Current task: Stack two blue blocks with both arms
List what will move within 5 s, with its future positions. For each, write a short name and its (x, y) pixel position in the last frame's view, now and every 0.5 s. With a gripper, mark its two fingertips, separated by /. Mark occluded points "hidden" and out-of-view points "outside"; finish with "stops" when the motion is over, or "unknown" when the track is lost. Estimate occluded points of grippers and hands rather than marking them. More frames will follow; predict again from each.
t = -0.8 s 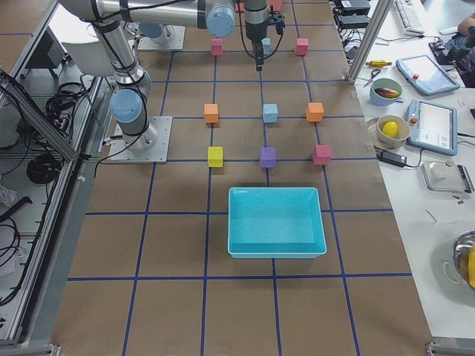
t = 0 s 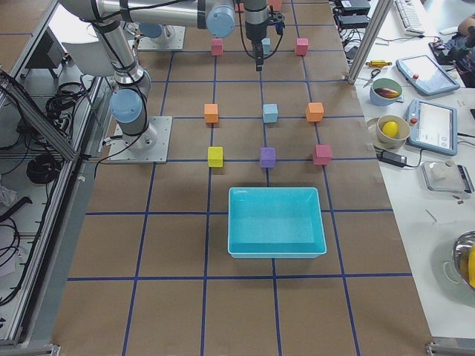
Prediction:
light blue block: (270, 113) (270, 113) (270, 113) (270, 113) (270, 113) (267, 106) (262, 94) (235, 78) (223, 74) (221, 75) (219, 76)
light blue block: (264, 46) (264, 46) (264, 46) (264, 46) (264, 46) (264, 46) hidden (266, 43) (260, 42) (250, 41) (239, 40)
right gripper: (259, 70)/(259, 66) (259, 71)/(259, 66) (258, 72)/(258, 67) (264, 91)/(264, 84) (270, 109)/(270, 101) (270, 112)/(270, 103) (265, 98)/(264, 90) (237, 82)/(237, 75) (233, 66)/(233, 60) (241, 51)/(241, 45) (249, 35)/(249, 31)
left gripper: outside outside outside outside (269, 44)/(268, 39) (268, 46)/(268, 39) (268, 48)/(267, 41) (269, 46)/(268, 39) (263, 44)/(262, 38) (252, 44)/(252, 37) (242, 43)/(242, 36)

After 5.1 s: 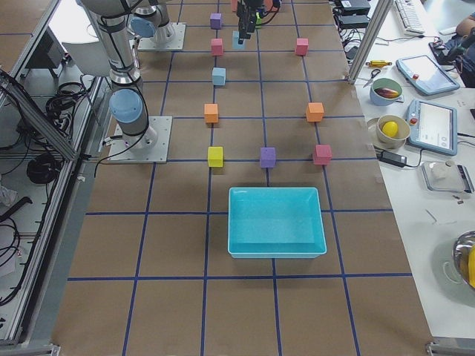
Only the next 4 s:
light blue block: (238, 40) (221, 57) (219, 60) (219, 62) stops
right gripper: (250, 33)/(250, 29) (261, 59)/(261, 54) stops
left gripper: (241, 43)/(241, 36) (223, 60)/(223, 53) (221, 64)/(221, 57) (221, 66)/(221, 59) (223, 65)/(223, 58) (228, 58)/(228, 51) (234, 50)/(234, 44) (237, 44)/(237, 39) outside

